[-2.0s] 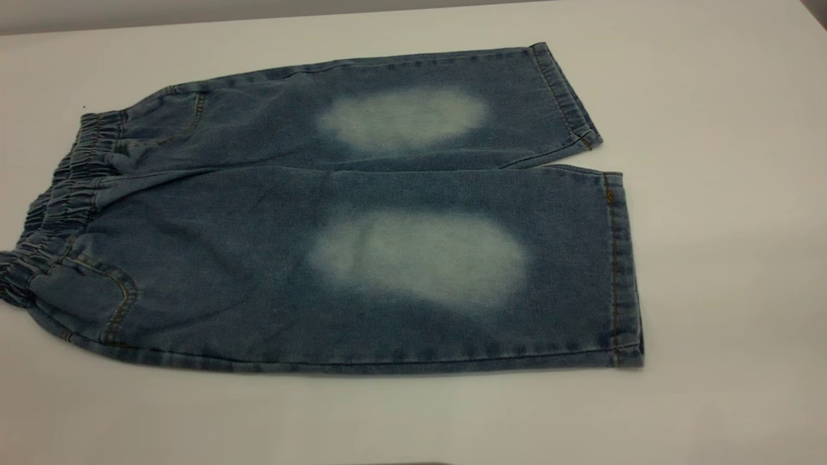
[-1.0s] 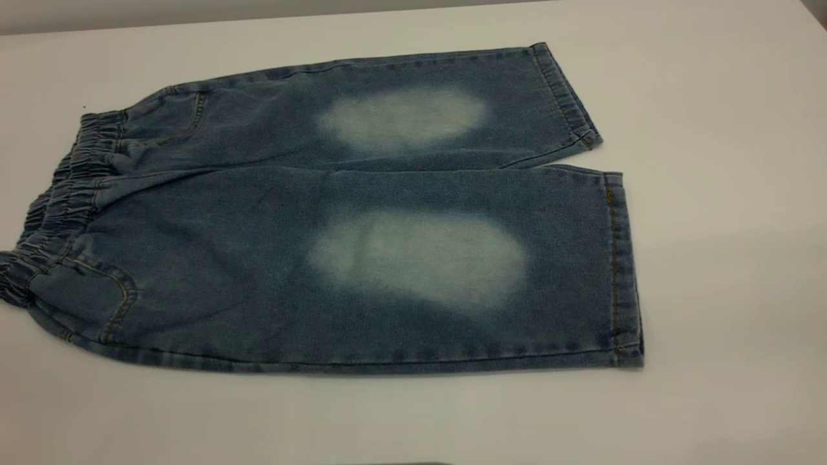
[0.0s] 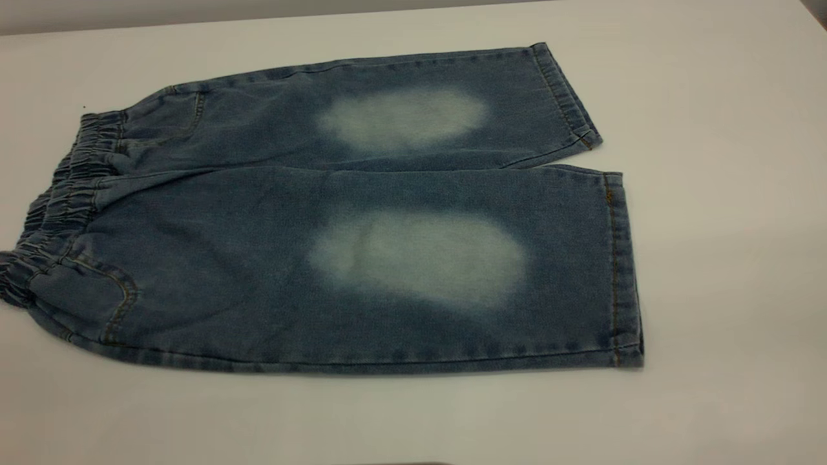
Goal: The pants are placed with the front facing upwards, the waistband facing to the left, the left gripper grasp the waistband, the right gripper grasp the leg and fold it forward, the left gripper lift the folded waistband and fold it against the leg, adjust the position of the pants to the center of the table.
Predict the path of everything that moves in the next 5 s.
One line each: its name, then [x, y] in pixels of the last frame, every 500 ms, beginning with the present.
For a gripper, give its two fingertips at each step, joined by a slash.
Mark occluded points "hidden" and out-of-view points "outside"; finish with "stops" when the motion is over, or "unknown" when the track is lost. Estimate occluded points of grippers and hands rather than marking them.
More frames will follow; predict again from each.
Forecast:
blue denim pants: [335, 217] [335, 217] [335, 217] [335, 217] [335, 217] [335, 217] [339, 217] [345, 218] [351, 218] stops
robot's left gripper: outside outside outside outside outside/[16, 220] outside outside/[52, 254] [29, 284]/[67, 274] [70, 263]/[77, 262] [91, 258]/[98, 257] [89, 250]/[96, 249]
robot's right gripper: outside outside outside [749, 236]/[806, 255] [674, 256]/[722, 278] [673, 252]/[720, 273] [673, 250]/[721, 271] [673, 250]/[721, 271] [670, 287]/[718, 309] [646, 322]/[691, 346] [632, 334]/[674, 359]

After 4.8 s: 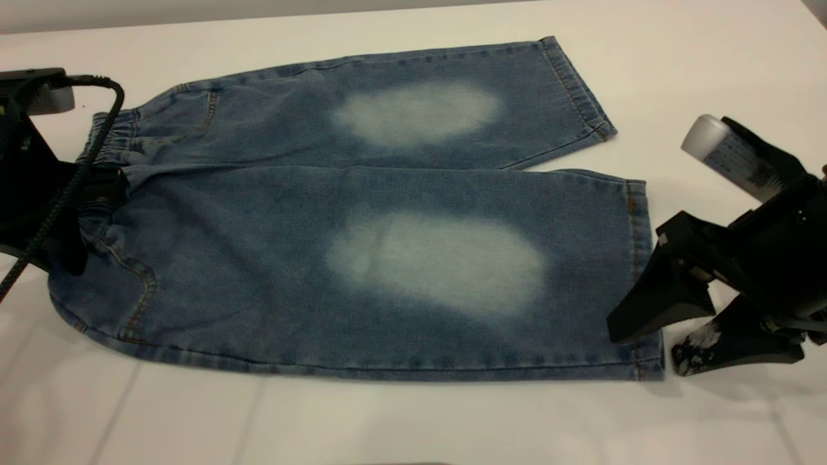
blue denim pants: [354, 218] [354, 218] [354, 218] [354, 218] [356, 217] [365, 209] [374, 201] [376, 167] [379, 138] [373, 127] [365, 109]
robot's left gripper: [89, 253]/[96, 252] [89, 250]/[96, 249] [89, 250]/[96, 249] [89, 250]/[96, 249] [89, 250]/[96, 249] [77, 256]/[85, 256] [121, 248]/[129, 247] [124, 176]/[131, 174] [146, 88]/[152, 84] [132, 61]/[137, 56] [138, 60]/[141, 54]
robot's right gripper: [643, 328]/[688, 351] [628, 326]/[666, 349] [633, 324]/[665, 345] [630, 329]/[663, 348] [616, 338]/[643, 353] [647, 344]/[650, 345] [704, 274]/[707, 276] [663, 132]/[665, 134] [654, 25]/[656, 28] [637, 36]/[639, 38] outside

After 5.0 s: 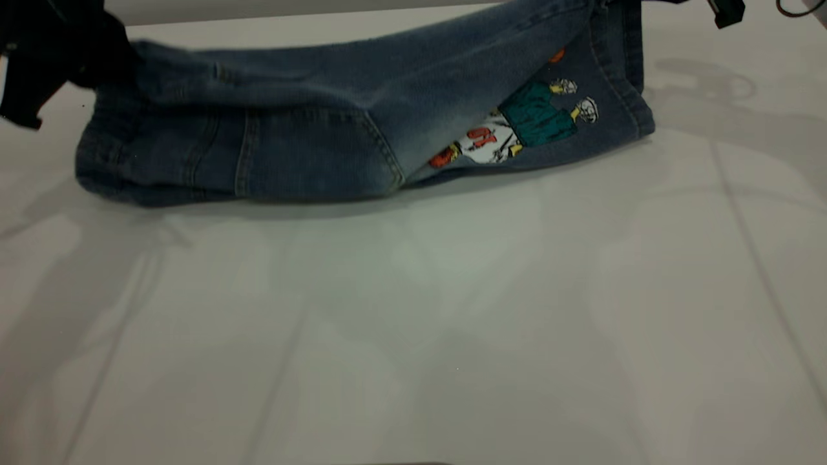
blue denim pants: [366, 110] [358, 97] [355, 101] [352, 105] [351, 106] [351, 106] [351, 106] [353, 105] [364, 99] [374, 95] [376, 81]
robot's left gripper: [138, 65]/[141, 59] [135, 50]/[136, 43] [165, 77]/[169, 68] [119, 41]/[155, 5] outside/[26, 54] [2, 127]/[52, 113] outside/[38, 108] [61, 185]/[98, 147] [102, 187]/[132, 151] [127, 185]/[131, 179] [119, 79]/[125, 74]
robot's right gripper: outside outside outside/[606, 9] outside/[592, 10] outside/[578, 9] outside/[544, 30] [515, 4]/[539, 38] [515, 4]/[539, 38] [515, 5]/[539, 38] [508, 4]/[531, 39] [400, 10]/[432, 38]

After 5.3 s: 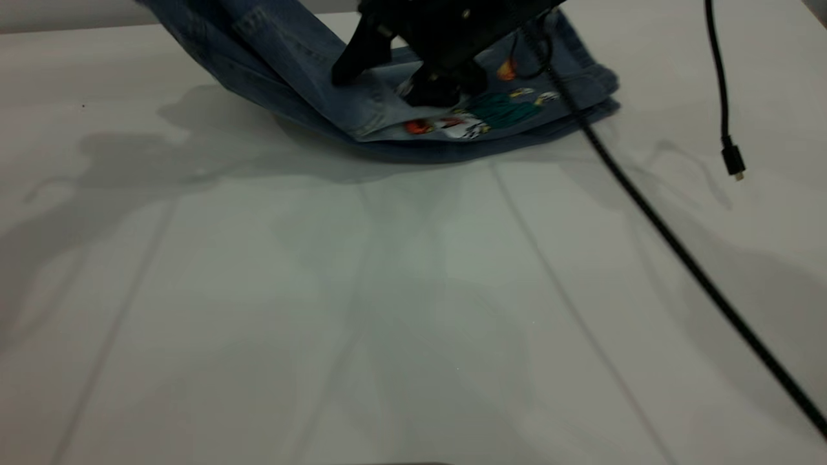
blue denim pants: [377, 74] [365, 82] [364, 85] [377, 87] [395, 93] [404, 97] [406, 98] [407, 98] [407, 98] [413, 112] [409, 128]
robot's left gripper: outside outside outside outside outside [458, 9]/[475, 4] outside outside outside outside outside
robot's right gripper: [370, 57]/[403, 80] [344, 92]/[378, 114] [439, 92]/[473, 105] [456, 60]/[489, 75] outside outside outside outside [447, 62]/[483, 43] [481, 142]/[519, 126] [442, 181]/[488, 179]

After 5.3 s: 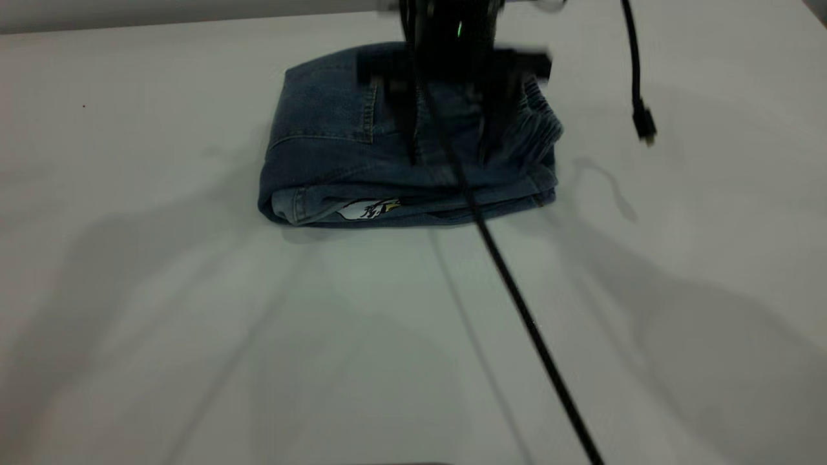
robot's right gripper: [435, 171]/[482, 172] outside outside outside outside outside outside outside outside outside outside

